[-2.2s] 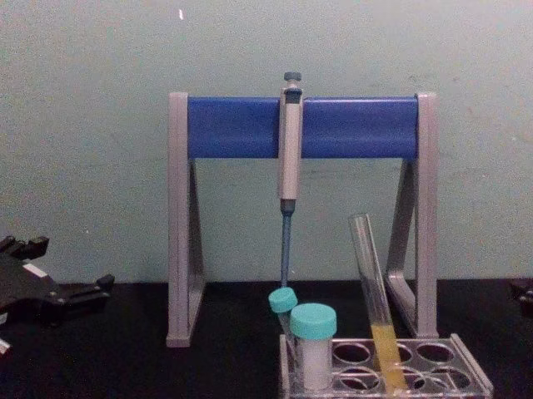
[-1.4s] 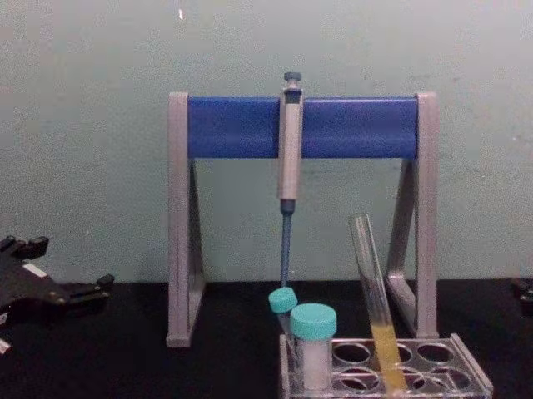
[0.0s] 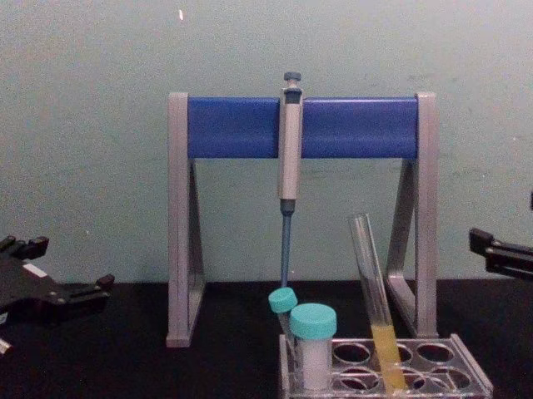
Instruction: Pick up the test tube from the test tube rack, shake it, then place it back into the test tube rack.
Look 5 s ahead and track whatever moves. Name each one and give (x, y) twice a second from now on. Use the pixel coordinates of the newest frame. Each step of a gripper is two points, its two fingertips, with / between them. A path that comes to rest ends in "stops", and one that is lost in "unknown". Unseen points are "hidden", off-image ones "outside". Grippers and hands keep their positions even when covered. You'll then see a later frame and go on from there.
glass test tube with yellow liquid: (378, 308) (378, 308) (378, 308) (378, 308) (378, 308) (378, 308) (378, 308) (379, 308) (379, 308) (380, 308) (388, 264)
robot's right gripper: (475, 236)/outside (413, 237)/(468, 196) (358, 250)/(407, 211) (336, 266)/(382, 232) (331, 270)/(377, 240) (334, 268)/(380, 239) (334, 267)/(380, 238) (340, 262)/(372, 242) (354, 255)/(365, 248) (354, 255)/(364, 249) (358, 220)/(369, 214)

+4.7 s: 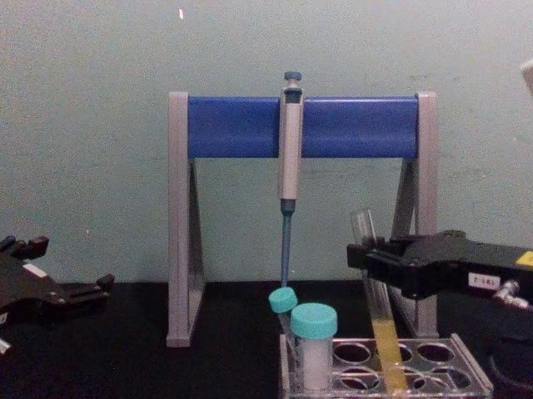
glass test tube with yellow liquid: (380, 304) (392, 244) (406, 202) (403, 200) (409, 216) (435, 222) (463, 192) (421, 165) (435, 191) (456, 184) (420, 185)
robot's right gripper: (353, 252)/(364, 245) (365, 190)/(376, 184) (398, 131)/(410, 127) (398, 139)/(411, 134) (374, 147)/(385, 142) (424, 171)/(435, 162) (439, 131)/(453, 122) (417, 94)/(429, 93) (431, 120)/(439, 118) (438, 115)/(450, 108) (387, 98)/(399, 95)

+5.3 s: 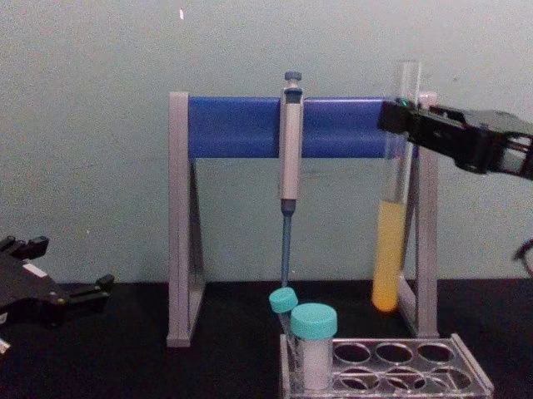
glass test tube with yellow liquid: (396, 186) (428, 194) (436, 171) (404, 169) (414, 175) (428, 184) (415, 207) (404, 231) (395, 255) (390, 278) (386, 292)
robot's right gripper: (385, 113)/(394, 109) (435, 141)/(445, 133) (416, 115)/(430, 107) (390, 95)/(401, 92) (424, 121)/(434, 118) (422, 118)/(433, 114) (405, 144)/(416, 139) (393, 168)/(403, 163) (383, 191)/(394, 186) (375, 215)/(385, 210) (367, 234)/(377, 228)

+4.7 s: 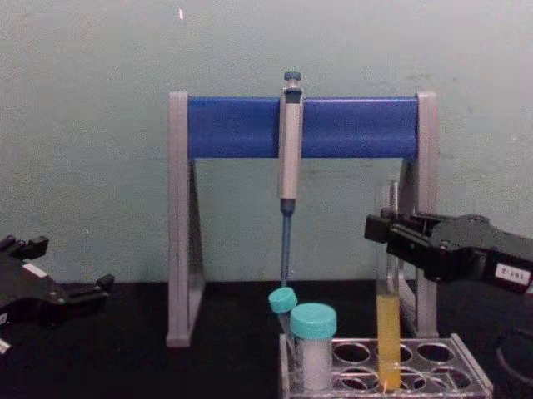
glass test tube with yellow liquid: (388, 287) (385, 295) (383, 303) (383, 306) stops
robot's right gripper: (372, 223)/(382, 217) (365, 240)/(375, 234) (363, 248)/(373, 241) (363, 251)/(373, 245) (363, 251)/(373, 244) (352, 255)/(378, 238) (345, 262)/(388, 234) (355, 229)/(400, 202) (435, 204)/(497, 189) (456, 291)/(518, 275) (455, 289)/(517, 273)

